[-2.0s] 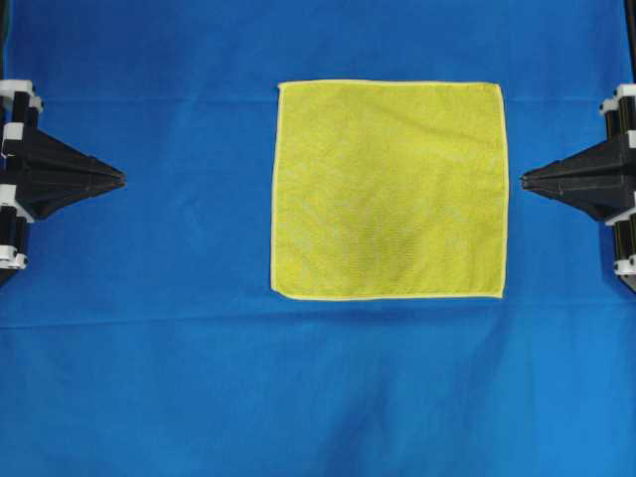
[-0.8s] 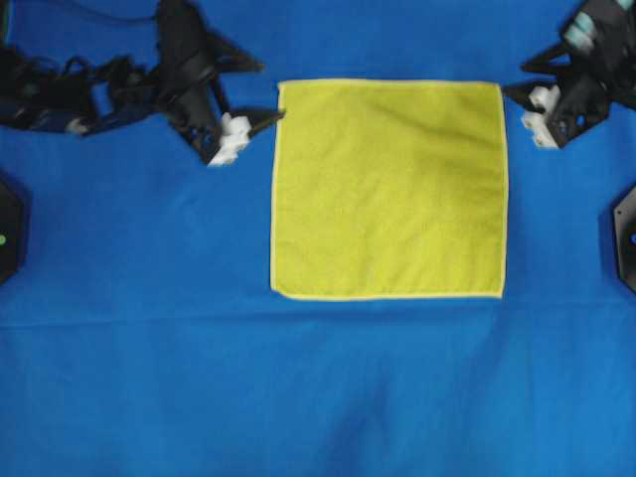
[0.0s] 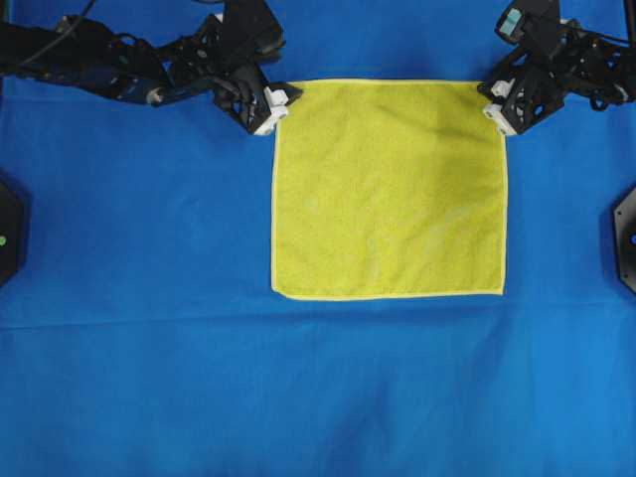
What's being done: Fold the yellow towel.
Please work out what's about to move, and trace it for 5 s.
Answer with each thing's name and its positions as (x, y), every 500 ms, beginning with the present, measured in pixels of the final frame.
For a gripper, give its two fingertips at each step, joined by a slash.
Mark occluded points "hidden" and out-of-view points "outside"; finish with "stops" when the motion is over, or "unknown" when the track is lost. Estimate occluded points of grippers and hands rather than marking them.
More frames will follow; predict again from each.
yellow towel: (390, 189) (390, 184) (387, 179) (387, 197) (386, 224) (386, 231) (386, 231) (385, 230) (385, 230) (385, 228) (383, 221)
robot's left gripper: (288, 46)/(313, 89) (298, 72)/(301, 78) (302, 42)/(305, 49) (297, 99)/(300, 106) (292, 218)/(292, 225) (292, 245)/(292, 252) (292, 226)/(291, 271) (291, 169)/(297, 219) (293, 145)/(302, 190) (292, 146)/(300, 187) (285, 168)/(286, 176)
robot's right gripper: (474, 93)/(503, 60) (484, 86)/(496, 73) (496, 71)/(508, 57) (501, 114)/(512, 100) (500, 225)/(507, 209) (492, 261)/(497, 244) (478, 279)/(494, 230) (478, 222)/(497, 173) (481, 201)/(504, 157) (478, 202)/(500, 160) (484, 188)/(492, 173)

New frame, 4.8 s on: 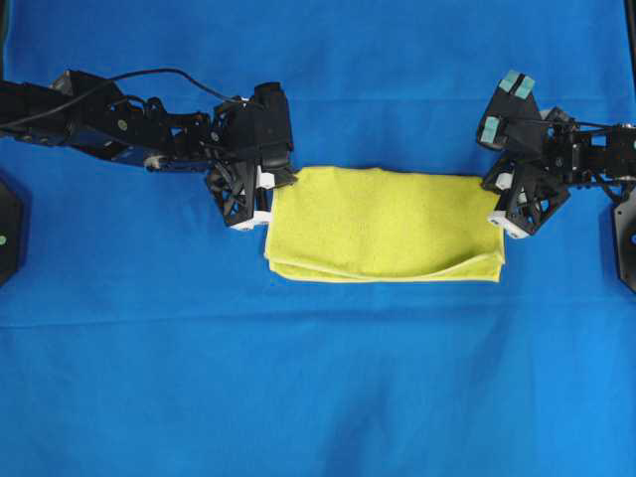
yellow towel: (385, 227) (381, 212) (394, 157) (420, 154) (434, 151) (427, 154) (470, 158) (445, 166) (395, 171) (376, 170) (364, 168)
robot's left gripper: (285, 168)/(287, 176) (283, 159)/(285, 167) (287, 148)/(288, 157) (317, 192)/(317, 202) (398, 269)/(396, 280) (434, 277)/(432, 288) (499, 288)/(497, 300) (457, 286)/(456, 296) (370, 280)/(370, 290) (367, 274)/(367, 292) (355, 252)/(354, 306)
robot's right gripper: (484, 189)/(492, 174) (491, 171)/(500, 155) (513, 132)/(524, 115) (515, 98)/(527, 82) (484, 26)/(497, 12) (450, 10)/outside (506, 12)/outside (446, 30)/(459, 16) (357, 44)/(367, 29) (355, 45)/(365, 30) (352, 62)/(378, 19)

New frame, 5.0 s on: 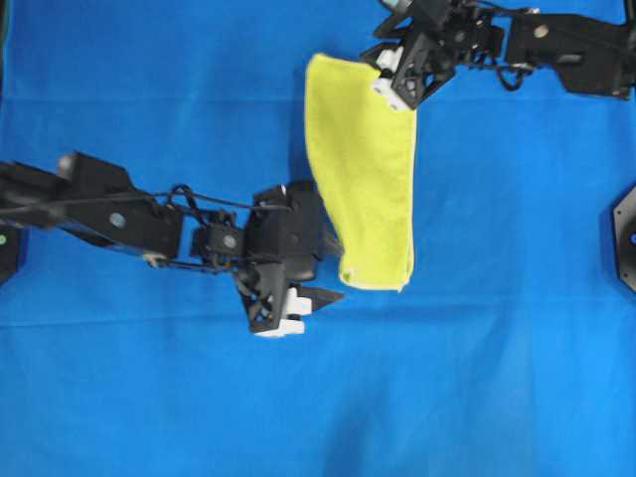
yellow towel: (363, 168) (356, 176) (356, 176) (356, 176) (356, 176) (356, 176) (355, 174) (355, 171) (359, 159) (360, 167) (357, 199)
robot's left gripper: (353, 252)/(352, 305) (277, 194)/(277, 250) (212, 136)/(218, 189) (230, 133)/(237, 187) (286, 66)/(302, 117) (318, 43)/(337, 86) (314, 40)/(333, 75) (323, 53)/(326, 61) (333, 35)/(337, 44) (326, 45)/(329, 54) (311, 177)/(312, 187)
robot's right gripper: (354, 62)/(380, 20) (422, 81)/(448, 32) (502, 127)/(524, 79) (496, 128)/(518, 80) (449, 82)/(476, 36) (398, 81)/(422, 39) (388, 85)/(412, 47) (401, 80)/(411, 64) (412, 59)/(423, 43) (414, 68)/(425, 51) (414, 160)/(424, 142)

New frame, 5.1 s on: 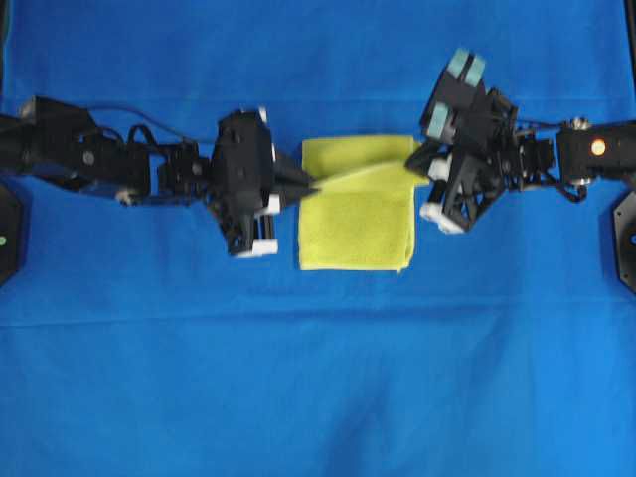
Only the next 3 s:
robot's left gripper: (310, 191)/(311, 201) (304, 249)/(303, 259) (314, 252)/(313, 262) (301, 229)/(297, 280) (242, 201)/(236, 258) (135, 176)/(129, 234) (106, 178)/(101, 233)
robot's right gripper: (413, 170)/(422, 151) (408, 222)/(416, 204) (404, 232)/(411, 213) (405, 260)/(423, 208) (451, 229)/(467, 168) (525, 205)/(538, 141) (535, 204)/(544, 147)

